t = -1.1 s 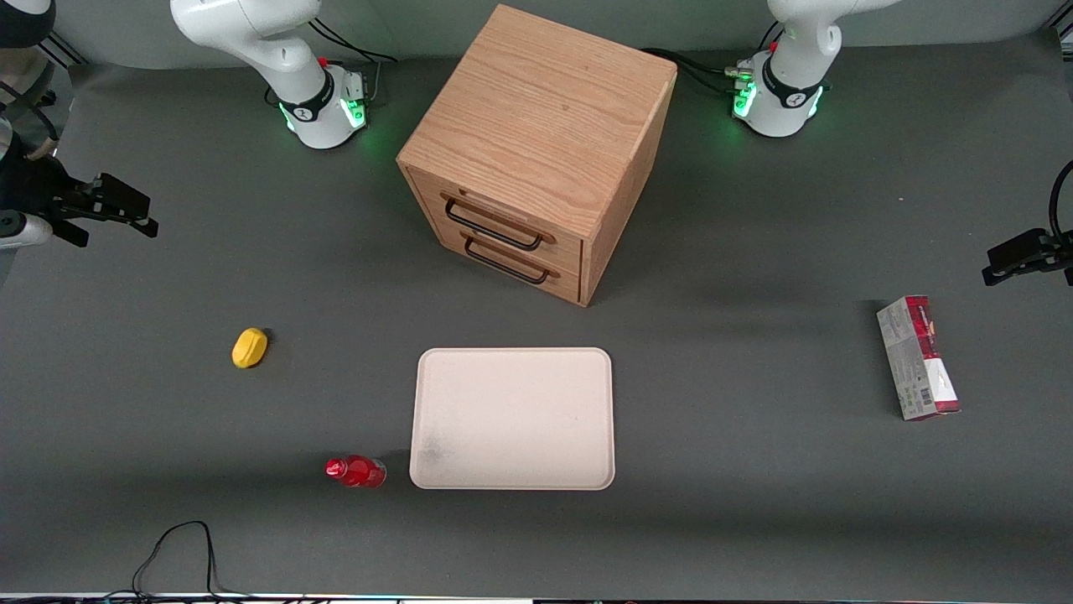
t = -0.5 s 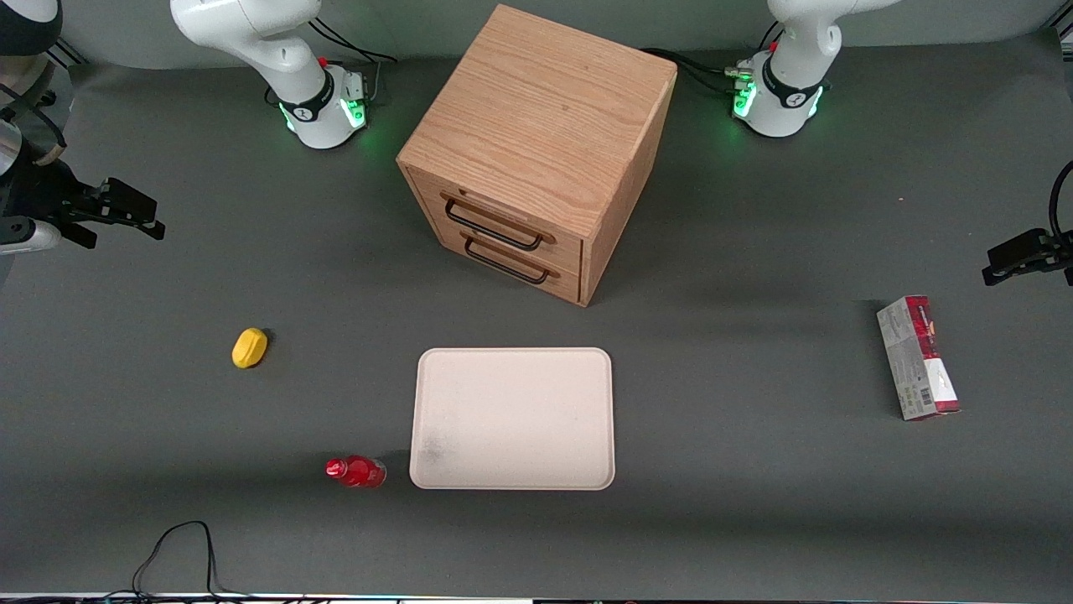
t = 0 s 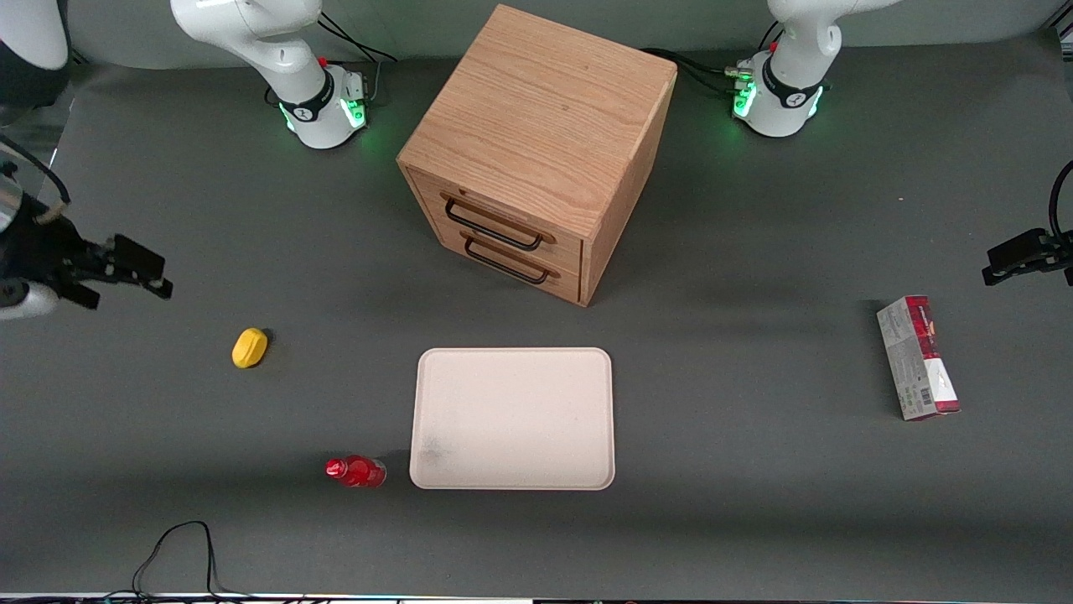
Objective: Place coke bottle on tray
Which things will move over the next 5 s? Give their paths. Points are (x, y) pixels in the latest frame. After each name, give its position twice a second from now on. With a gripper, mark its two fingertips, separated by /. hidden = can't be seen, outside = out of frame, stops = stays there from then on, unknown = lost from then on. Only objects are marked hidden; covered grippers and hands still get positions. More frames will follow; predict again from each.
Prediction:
red coke bottle: (355, 471) (355, 471) (355, 471) (356, 472) (358, 473) (376, 456) (401, 432) (425, 413) (426, 422) stops
gripper: (103, 305)/(169, 296) (220, 430)/(280, 422) (298, 477)/(351, 470) (318, 476)/(367, 469) (336, 474)/(355, 471) (307, 454)/(327, 451) (326, 402)/(348, 402) (403, 408)/(423, 407) (408, 419)/(427, 418) (396, 425)/(426, 424) (323, 408)/(380, 405)

